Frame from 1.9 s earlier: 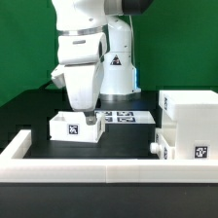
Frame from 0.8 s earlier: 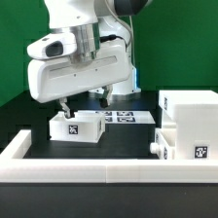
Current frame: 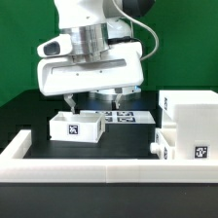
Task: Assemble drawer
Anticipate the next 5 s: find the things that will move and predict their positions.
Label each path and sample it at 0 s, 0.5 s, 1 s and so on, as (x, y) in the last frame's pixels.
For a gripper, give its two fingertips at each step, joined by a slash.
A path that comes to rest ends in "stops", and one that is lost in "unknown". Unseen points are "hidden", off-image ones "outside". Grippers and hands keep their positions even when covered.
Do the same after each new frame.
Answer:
white drawer tray with knob: (77, 127) (77, 127) (77, 127) (77, 127) (77, 127) (84, 126) (101, 123) (111, 122) (114, 123) (118, 125) (125, 125)
gripper: (79, 113)/(111, 110) (86, 117)/(115, 116) (89, 121)/(119, 119) (86, 127)/(115, 125) (87, 131)/(111, 129) (101, 130)/(103, 130) (116, 126)/(118, 126) (133, 119)/(135, 118) (128, 119)/(130, 119) (122, 119)/(123, 118) (116, 120)/(116, 119)

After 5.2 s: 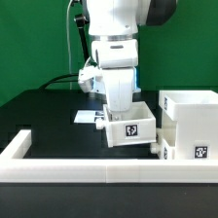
white drawer tray with knob: (129, 124) (132, 122) (132, 123) (135, 124) (138, 126) (142, 127) (147, 129) (151, 129) stops
gripper: (116, 120)/(115, 119) (118, 120)/(118, 119) (118, 121)/(118, 120) (124, 123)/(124, 123) (125, 123)/(124, 123) (128, 124)/(128, 124) (132, 126)/(132, 125) (137, 126)/(137, 125) (140, 125)/(140, 124) (139, 125)/(139, 124) (133, 121)/(130, 111)

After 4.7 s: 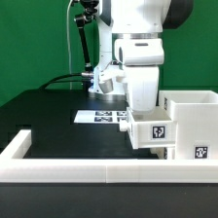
white drawer tray with knob: (152, 128) (151, 128) (149, 128) (149, 128) (149, 128) (149, 128) (149, 128) (150, 128) (154, 127) (174, 127) (186, 127)
gripper: (136, 126)/(133, 120) (132, 117)/(129, 106) (116, 98)/(114, 88) (100, 99)/(99, 89) (98, 127)/(98, 113) (96, 130)/(97, 115) (104, 134)/(101, 122) (109, 136)/(106, 124) (130, 136)/(126, 124) (157, 135)/(151, 122) (164, 135)/(158, 122)

